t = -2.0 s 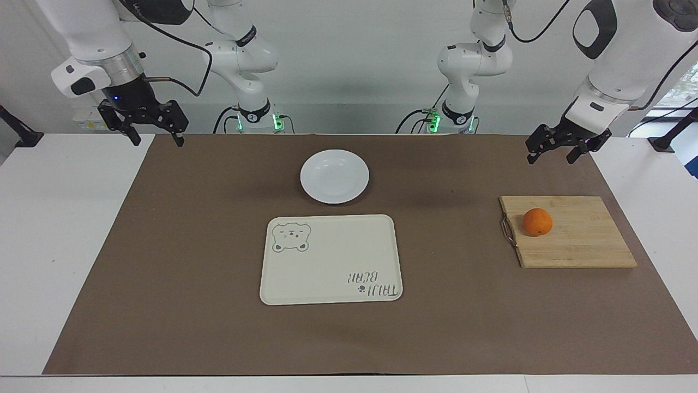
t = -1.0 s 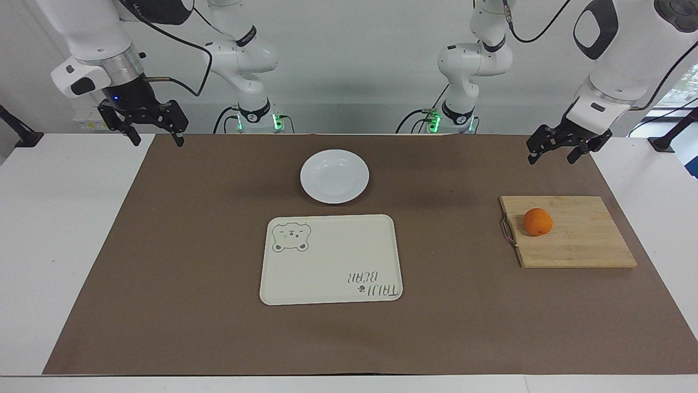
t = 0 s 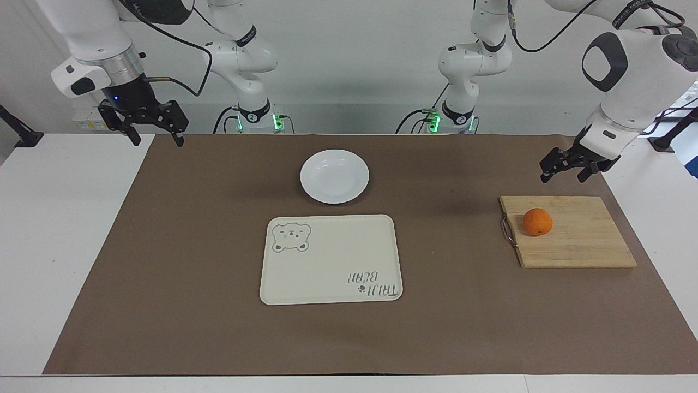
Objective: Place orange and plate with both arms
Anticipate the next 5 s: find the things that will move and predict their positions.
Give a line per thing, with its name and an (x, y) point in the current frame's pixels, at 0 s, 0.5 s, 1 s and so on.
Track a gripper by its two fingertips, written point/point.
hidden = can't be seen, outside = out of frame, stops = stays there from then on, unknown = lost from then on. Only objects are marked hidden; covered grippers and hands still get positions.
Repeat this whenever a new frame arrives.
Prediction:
orange: (538, 222) (538, 222) (538, 222) (538, 222) (539, 222) (540, 222) (542, 221) (550, 217) (534, 198) (535, 182) (547, 168)
robot's left gripper: (547, 180)/(581, 179) (546, 195)/(579, 194) (543, 205)/(574, 203) (538, 219)/(567, 216) (531, 224)/(559, 221) (525, 226)/(551, 224) (527, 227)/(549, 225) (535, 222)/(558, 220) (519, 203)/(544, 200) (517, 186)/(543, 184) (528, 169)/(556, 168)

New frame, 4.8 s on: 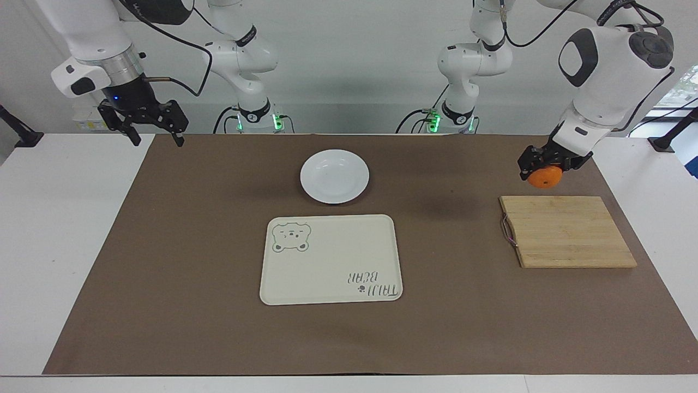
orange: (544, 175) (550, 159) (547, 154) (527, 153) (473, 142) (435, 132) (397, 130) (367, 145) (349, 159) (338, 170) (333, 177)
robot's left gripper: (525, 178)/(552, 177) (531, 160)/(559, 159) (529, 156)/(558, 156) (507, 154)/(537, 156) (458, 143)/(488, 149) (423, 131)/(451, 140) (388, 126)/(412, 137) (356, 145)/(377, 158) (340, 157)/(357, 171) (331, 169)/(345, 182) (325, 174)/(341, 190)

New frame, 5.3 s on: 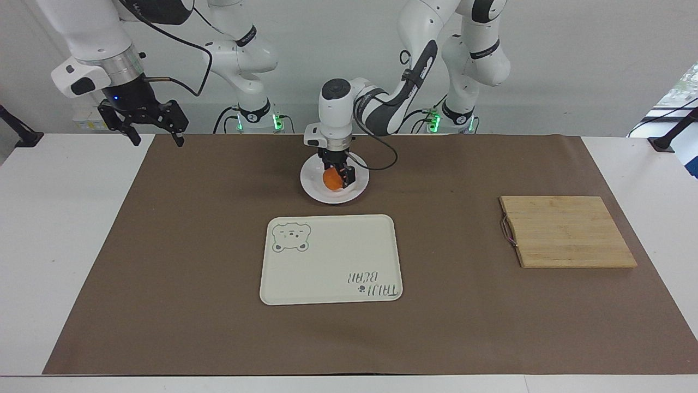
orange: (333, 178) (330, 173) (328, 172) (328, 172) (327, 172) (327, 172) (327, 172) (328, 172) (329, 174) (333, 189) (318, 190)
white plate: (335, 176) (335, 176) (335, 176) (335, 176) (335, 176) (335, 176) (335, 176) (335, 176) (335, 178) (329, 183) (327, 194)
robot's left gripper: (326, 171)/(344, 187) (350, 150)/(374, 166) (388, 137)/(419, 151) (451, 158)/(488, 166) (504, 165)/(542, 168) (540, 163)/(576, 161) (546, 147)/(583, 146) stops
robot's right gripper: (139, 142)/(180, 144) (139, 141)/(179, 143) (173, 150)/(208, 148) (235, 179)/(259, 171) (281, 185)/(299, 176) (293, 183)/(308, 175) (298, 180)/(312, 171) (305, 179)/(311, 175) (308, 179)/(309, 178) (302, 184)/(303, 183) (298, 190)/(299, 190)

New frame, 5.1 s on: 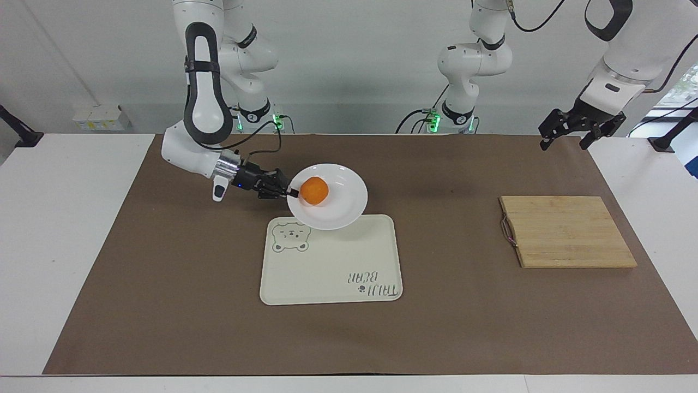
orange: (314, 190) (319, 228) (336, 264) (338, 262) (338, 260) (326, 254) (317, 246) stops
white plate: (327, 196) (325, 228) (328, 251) stops
robot's right gripper: (297, 195)/(298, 194) (292, 227)/(293, 226) (296, 247)/(296, 246) (297, 247)/(298, 246) (301, 246)/(302, 245) (280, 250)/(295, 243) (229, 244)/(256, 237) (197, 224)/(229, 223) (177, 187)/(213, 187) (157, 143)/(197, 144) (156, 119)/(196, 119)

